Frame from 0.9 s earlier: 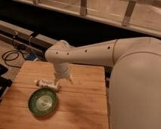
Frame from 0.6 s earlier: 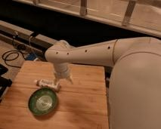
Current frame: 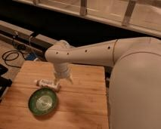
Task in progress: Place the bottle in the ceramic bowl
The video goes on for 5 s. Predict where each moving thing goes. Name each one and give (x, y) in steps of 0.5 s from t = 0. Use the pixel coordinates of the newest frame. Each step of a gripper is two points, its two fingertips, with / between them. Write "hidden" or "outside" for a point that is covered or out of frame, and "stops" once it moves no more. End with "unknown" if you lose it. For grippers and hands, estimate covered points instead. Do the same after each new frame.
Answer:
robot's right gripper: (57, 84)/(72, 83) (57, 84)/(72, 83) (57, 84)/(72, 83) (53, 81)/(69, 77) (47, 72)/(61, 64) (47, 72)/(61, 64) (43, 70)/(56, 63) (41, 75)/(53, 68) (39, 77)/(51, 69) (37, 83)/(48, 75) (38, 87)/(49, 79)

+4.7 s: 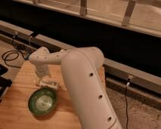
small white plastic bottle: (48, 84) (48, 84) (48, 85) (50, 81) (51, 77) (53, 74) (52, 82) (49, 94) (46, 100) (46, 100) (47, 101)
green ceramic bowl: (43, 102) (43, 102) (43, 102) (42, 103) (41, 104) (40, 105) stops
robot's right gripper: (38, 84)/(49, 77) (38, 88)/(49, 81) (40, 88)/(46, 84) (42, 86)/(43, 85) (41, 83)/(42, 83) (47, 73)/(48, 72) (54, 74)/(55, 73) (43, 90)/(44, 89) (37, 96)/(40, 94) (33, 100)/(44, 91) (30, 101)/(47, 89)

